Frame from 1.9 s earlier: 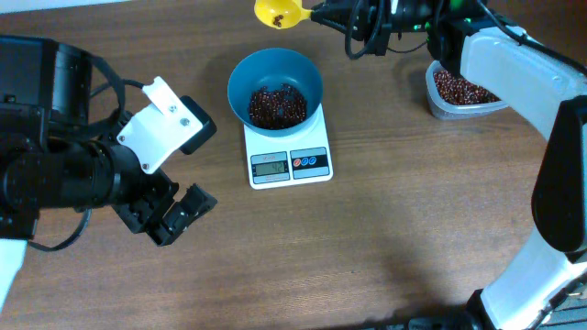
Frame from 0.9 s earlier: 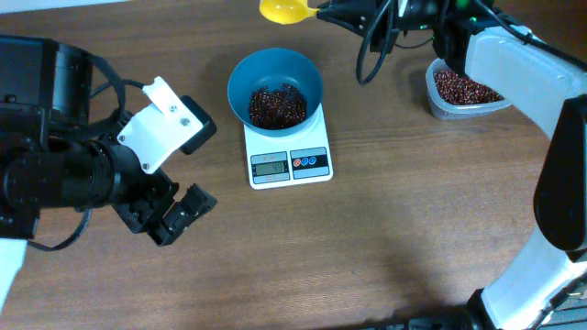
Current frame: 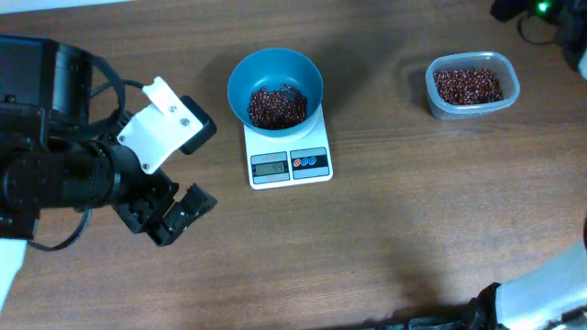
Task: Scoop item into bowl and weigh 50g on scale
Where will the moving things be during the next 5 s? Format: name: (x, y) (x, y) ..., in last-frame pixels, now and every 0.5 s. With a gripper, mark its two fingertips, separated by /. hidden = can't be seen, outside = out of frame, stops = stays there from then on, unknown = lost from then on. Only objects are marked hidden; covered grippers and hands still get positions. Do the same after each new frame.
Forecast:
yellow measuring scoop: hidden (470, 32) (476, 81) (465, 76) (476, 67) (436, 40) (352, 24) (305, 22) (295, 28) (299, 32) (300, 37)
robot's right gripper: outside (474, 39)/(474, 39) (475, 77)/(476, 77) (460, 74)/(460, 74) (490, 67)/(490, 67) (457, 42)/(457, 42) (347, 15)/(347, 15) (318, 28)/(318, 28) (306, 31)/(306, 31) (314, 36)/(314, 36) (312, 43)/(312, 43)

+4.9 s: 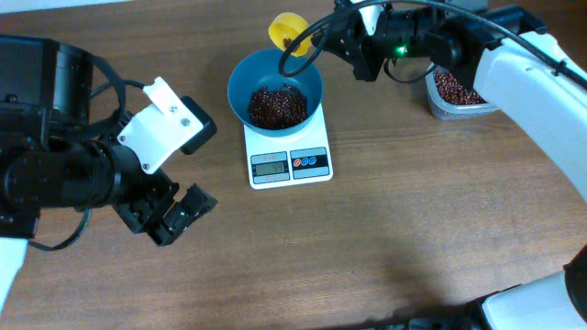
yellow measuring scoop: (301, 36) (297, 44) (291, 49) (292, 42) (344, 30) (430, 47) (471, 79) (460, 75) (461, 54) (357, 31) (314, 26)
robot's right gripper: (314, 40)/(314, 40) (308, 51)/(308, 51) (298, 54)/(298, 54) (299, 52)/(299, 52) (300, 21)/(300, 21) (485, 58)/(486, 57) (459, 75)/(459, 75) (462, 75)/(463, 75) (473, 59)/(473, 59) (350, 24)/(350, 24) (319, 33)/(319, 33)

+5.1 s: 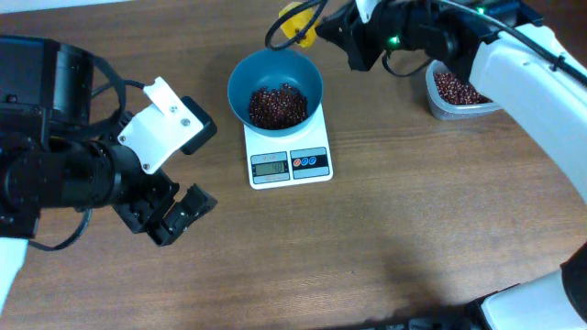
yellow measuring scoop: (309, 26) (306, 30) (300, 36) (297, 39) (306, 17) (385, 19) (498, 67) (503, 135) (493, 148) (453, 168) (453, 169)
robot's right gripper: (319, 30)/(319, 29) (316, 35)/(316, 34) (303, 43)/(303, 43) (304, 43)/(305, 42) (300, 31)/(300, 30) (368, 8)/(368, 8) (547, 59)/(548, 59) (505, 134)/(505, 135) (497, 144)/(497, 144) (445, 179)/(445, 179) (454, 170)/(458, 177)

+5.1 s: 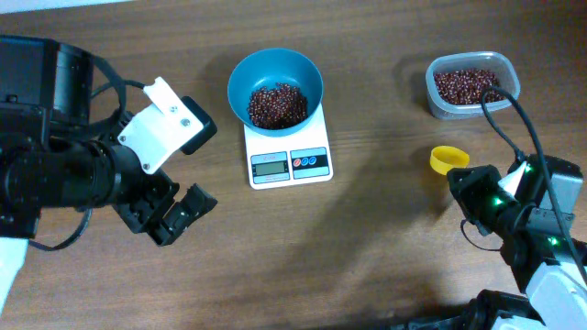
robot's left gripper: (168, 152)/(214, 203) (168, 152)/(214, 203) (168, 152)/(214, 203) (168, 152)/(214, 203) (168, 152)/(214, 203) (168, 152)/(214, 203) (168, 152)/(214, 203) (136, 188)/(197, 238) (24, 260)/(125, 271) (43, 215)/(130, 207) (96, 191)/(164, 184)
robot's right gripper: (451, 174)/(457, 184) (440, 170)/(465, 209) (487, 104)/(530, 145) (482, 107)/(541, 124) (448, 149)/(506, 143) (413, 159)/(468, 144) stops

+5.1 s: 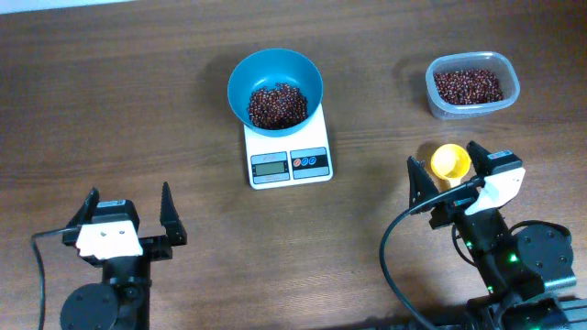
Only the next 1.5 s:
robot's left gripper: (96, 191)/(164, 184) (71, 198)/(140, 183) stops

